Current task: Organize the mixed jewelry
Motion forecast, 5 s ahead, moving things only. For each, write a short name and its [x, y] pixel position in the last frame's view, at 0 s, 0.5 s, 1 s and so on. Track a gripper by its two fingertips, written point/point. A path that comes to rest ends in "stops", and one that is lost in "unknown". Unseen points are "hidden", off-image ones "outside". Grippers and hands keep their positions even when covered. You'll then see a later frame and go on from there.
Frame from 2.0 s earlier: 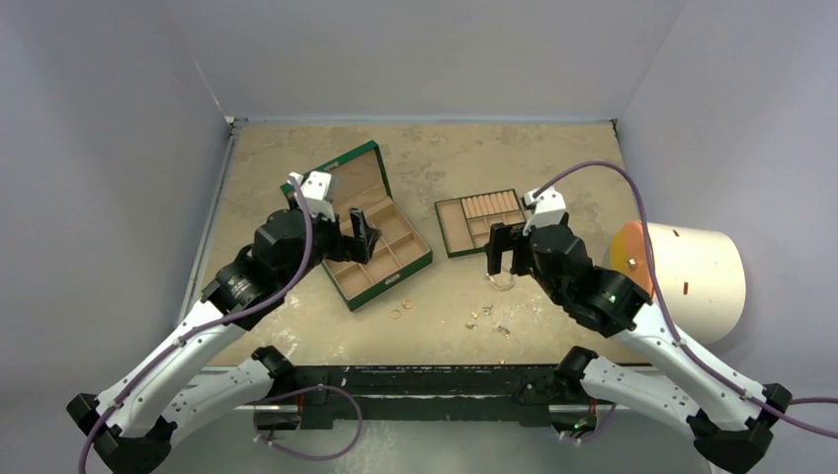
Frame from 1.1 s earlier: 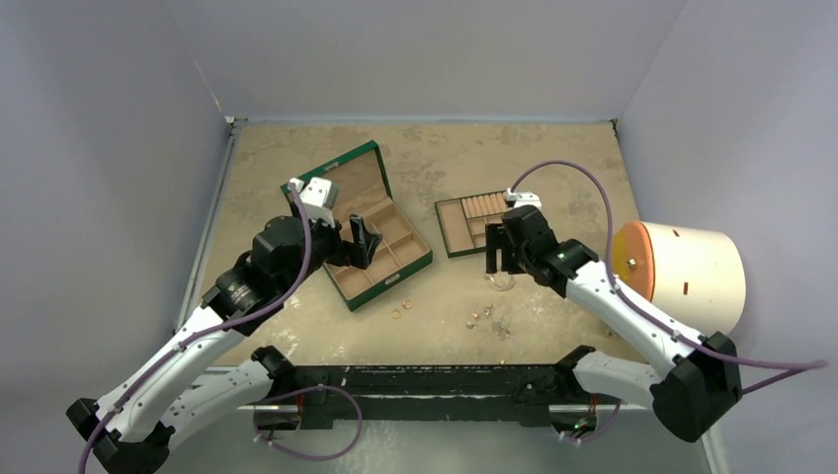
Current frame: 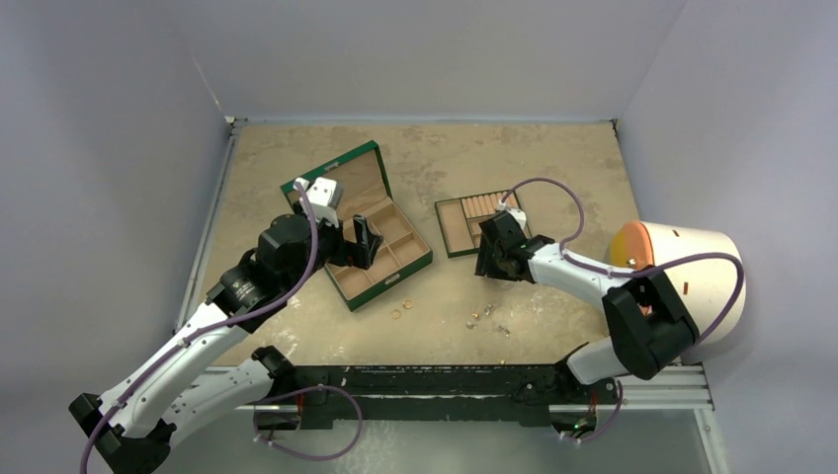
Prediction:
thin metal bracelet: [501, 279] [501, 279] [501, 279] [482, 258] [432, 234] [394, 230] [384, 230] [389, 224] stops
robot's left gripper: [342, 225]/[381, 237] [342, 225]/[381, 237] [341, 225]/[379, 237] [339, 225]/[378, 237] [315, 221]/[357, 226] [283, 219]/[326, 215] stops
robot's right gripper: [480, 270]/[497, 272] [483, 273]/[493, 274] [486, 274]/[490, 275] [478, 250]/[482, 249] [419, 228]/[422, 226] [384, 231]/[386, 228] [380, 236]/[383, 234] [384, 223]/[387, 221] [382, 226]/[386, 225] [380, 225]/[393, 221] [382, 218]/[397, 213]

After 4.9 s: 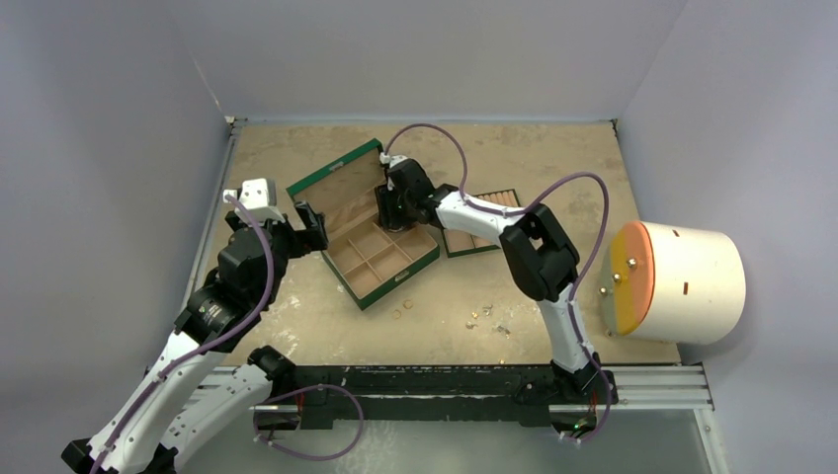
green divided tray: [483, 223] [483, 223] [483, 223] [483, 223] [483, 223] [483, 223] [483, 223] [483, 223] [484, 222] [480, 212] [446, 212]
robot's left gripper: [277, 218]/[321, 213] [279, 218]/[322, 213] [278, 218]/[322, 213] [285, 218]/[327, 214] [294, 220]/[336, 216] [294, 220]/[336, 216] [294, 220]/[335, 216] [295, 219]/[336, 216] [294, 219]/[335, 215] [292, 219]/[334, 215] [285, 218]/[327, 212]
robot's right gripper: [382, 221]/[397, 217] [381, 211]/[396, 206] [400, 218]/[413, 214] [447, 233]/[461, 229] [484, 271]/[499, 269] [475, 232]/[488, 232] [465, 219]/[476, 218] [464, 223]/[472, 223] [468, 225]/[468, 225] [471, 211]/[471, 211] [435, 215]/[435, 215]

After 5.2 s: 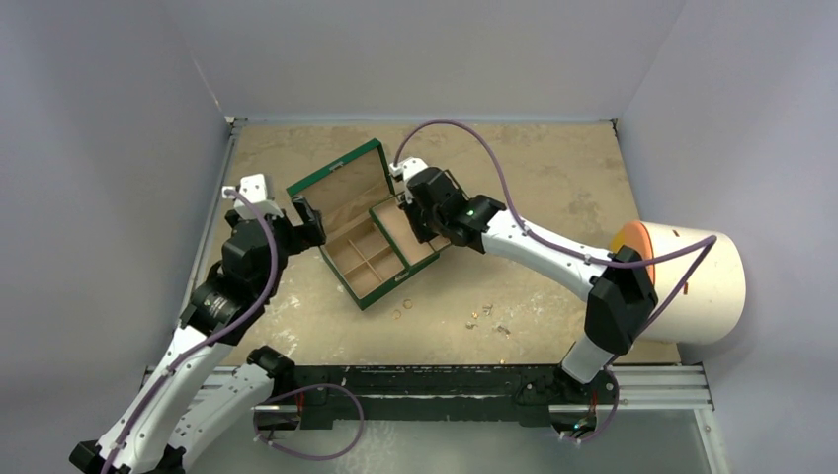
green divided tray: [419, 219] [393, 230] [388, 234] [381, 236] [380, 240] [379, 244] stops
robot's left gripper: [275, 219]/[317, 211] [245, 223]/[286, 206] [239, 224]/[280, 206] [238, 224]/[279, 206] [237, 224]/[278, 206] [238, 224]/[278, 206] [238, 224]/[278, 206] [238, 224]/[279, 206] [246, 223]/[287, 207] [259, 221]/[300, 208] [261, 221]/[303, 208]
robot's right gripper: [416, 225]/[416, 225] [387, 240]/[387, 240] [382, 243]/[382, 243] [374, 243]/[374, 243] [371, 248]/[371, 248] [367, 252]/[367, 252] [366, 259]/[366, 259] [362, 262]/[370, 256] [403, 269]/[416, 260] [463, 297]/[478, 293] [469, 308]/[480, 307]

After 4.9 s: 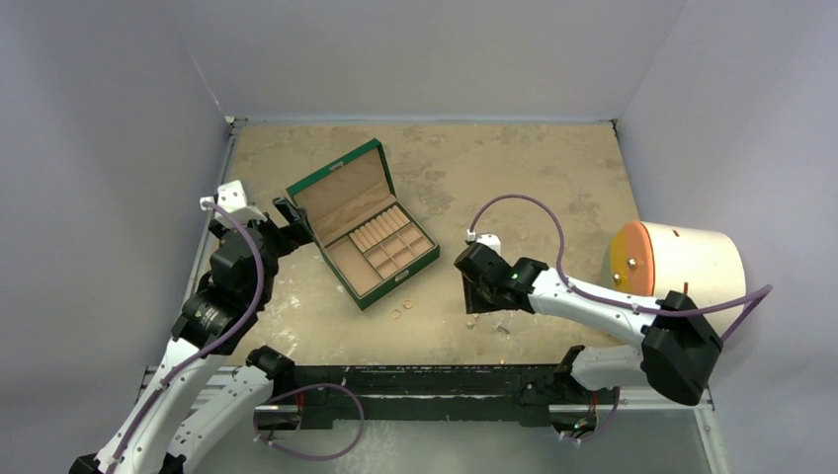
small gold earring: [475, 316] [475, 316] [475, 316] [475, 316] [475, 316] hidden hidden hidden hidden [409, 234] [409, 236]
robot's right gripper: [469, 305]/[482, 304] [471, 311]/[480, 310] [473, 311]/[478, 311] [475, 312]/[477, 312] [476, 313]/[477, 313] [476, 314]/[476, 314] [472, 300]/[472, 300] [424, 237]/[424, 237] [414, 227]/[414, 227] [410, 227]/[410, 227] [419, 226]/[421, 226]

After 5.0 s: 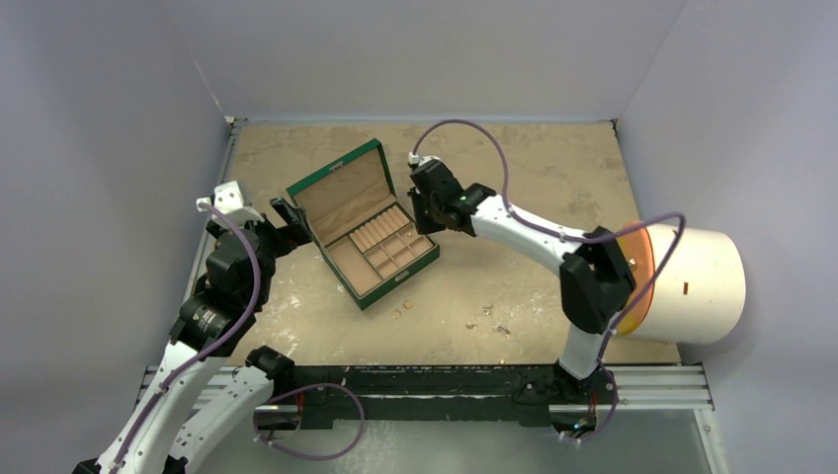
robot's right gripper: [418, 226]/[421, 226] [462, 260]/[467, 259] [500, 305]/[506, 306] [501, 340]/[509, 341] [501, 352]/[508, 354] [500, 356]/[506, 358] [503, 359]/[504, 359] [498, 348]/[498, 348] [452, 275]/[452, 275] [425, 225]/[425, 225] [415, 227]/[415, 227]

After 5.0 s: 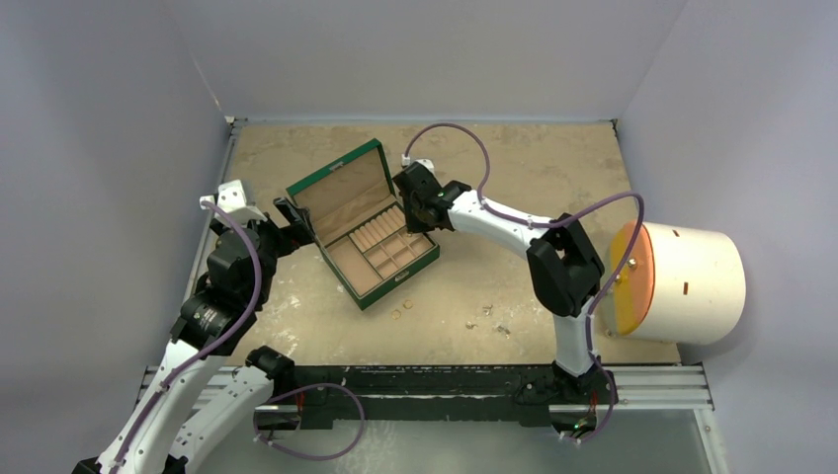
robot's left gripper: [265, 220]/[305, 208] [264, 220]/[305, 208] [266, 220]/[307, 208] [267, 220]/[307, 207] [266, 220]/[307, 207] [267, 220]/[307, 207] [267, 220]/[307, 207] [267, 220]/[307, 207] [276, 218]/[316, 209] [335, 229]/[367, 232] [374, 274]/[394, 277]
robot's right gripper: [415, 227]/[415, 227] [411, 227]/[416, 226] [438, 238]/[446, 237] [448, 292]/[455, 291] [412, 295]/[419, 293] [399, 301]/[405, 299] [399, 306]/[405, 304] [402, 305]/[402, 305] [408, 300]/[408, 300] [412, 297]/[412, 297] [411, 311]/[411, 311]

